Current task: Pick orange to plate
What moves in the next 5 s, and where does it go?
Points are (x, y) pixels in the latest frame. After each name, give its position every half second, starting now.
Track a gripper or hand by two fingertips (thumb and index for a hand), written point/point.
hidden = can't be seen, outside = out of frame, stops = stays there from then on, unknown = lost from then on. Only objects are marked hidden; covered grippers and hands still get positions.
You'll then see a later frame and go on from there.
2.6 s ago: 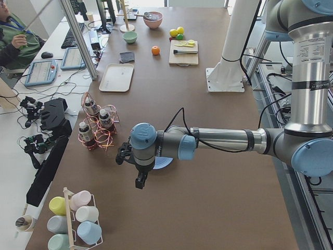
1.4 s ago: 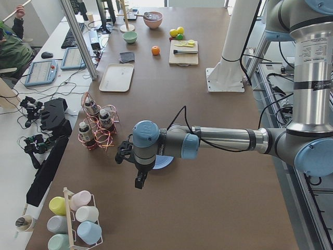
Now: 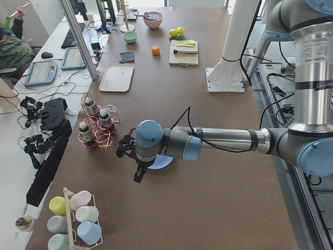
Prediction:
blue plate: (156, 151) (156, 151) (156, 151) (156, 151) (156, 151) (156, 151) (157, 145) (158, 131) (156, 104) (156, 82) (160, 74)
white reacher stick with green handle: (18, 12) (20, 15) (24, 10) (23, 10) (22, 10) (21, 10) (22, 10) (22, 11) (21, 12) (21, 15) (25, 21)
hand on the left: outside outside outside outside outside (14, 44)/(16, 46) (8, 36)/(9, 39) (4, 33)/(5, 36) (5, 37)/(6, 40) (7, 45)/(9, 48) (17, 60)/(20, 64)
robot's left gripper: (140, 178)/(148, 160) (143, 186)/(151, 167) (141, 179)/(148, 162) (146, 174)/(152, 159) (151, 175)/(156, 160) (154, 173)/(157, 165) (156, 165)/(157, 164) (150, 144)/(151, 143) (151, 114)/(151, 113) (157, 93)/(157, 93) (163, 84)/(163, 84)
robot's right gripper: (169, 1)/outside (169, 1)/outside (166, 3)/outside (163, 4)/(164, 1) (163, 4)/(163, 1) (163, 4)/(163, 0) (162, 4)/(162, 0) (159, 3)/outside (154, 11)/(155, 8) (153, 24)/(153, 20) (153, 34)/(154, 30)

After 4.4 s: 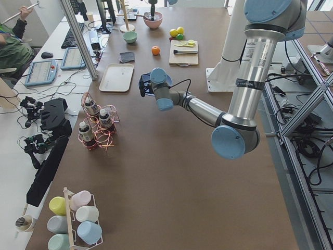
blue plate: (155, 84) (159, 75) (162, 74) stops
orange: (156, 51) (156, 51) (156, 51) (156, 51) (156, 51) (156, 51) (155, 50) (156, 53) (159, 59) (162, 65) (163, 70)
white reacher stick with green handle: (19, 13) (25, 21) (20, 18) (18, 18) (22, 13) (24, 12) (22, 12) (20, 14) (19, 16) (18, 18) (20, 16)
hand on the left: (5, 40)/(6, 43) (16, 59)/(19, 62) (19, 60)/(22, 64) (15, 49)/(20, 52) (4, 38)/(8, 42) outside outside (9, 37)/(12, 43) (12, 41)/(16, 46) (14, 44)/(21, 49) (9, 37)/(13, 41)
robot's left gripper: (157, 98)/(157, 97) (162, 85)/(162, 85) (167, 85)/(166, 85) (165, 86)/(164, 80) (158, 86)/(156, 75) (155, 88)/(154, 77) (154, 88)/(154, 77) (150, 88)/(150, 77) (138, 103)/(141, 92) (127, 117)/(134, 106) (124, 124)/(131, 113)
robot's right gripper: (153, 21)/(153, 17) (153, 32)/(154, 28) (152, 38)/(153, 33) (153, 42)/(154, 36) (154, 46)/(155, 41) (154, 52)/(155, 47) (155, 54)/(156, 49) (153, 53)/(154, 49) (153, 58)/(154, 54) (162, 70)/(162, 66) (163, 77)/(163, 72)

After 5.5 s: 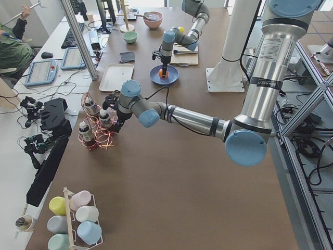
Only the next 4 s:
hand on the left: (3, 31)/(5, 33) (13, 44)/(16, 47) (19, 53)/(23, 56) outside (25, 60)/(29, 63) (25, 60)/(30, 62) (19, 51)/(23, 53) (11, 40)/(14, 43) (3, 29)/(6, 33)
robot's left gripper: (117, 132)/(124, 120) (108, 150)/(118, 135) (111, 179)/(124, 162) (128, 186)/(138, 168) (134, 177)/(142, 159) (134, 175)/(143, 158) stops
robot's right gripper: (162, 78)/(163, 72) (160, 63)/(162, 57) (155, 39)/(157, 33) (158, 19)/(158, 13) (163, 4)/outside (169, 0)/outside stops

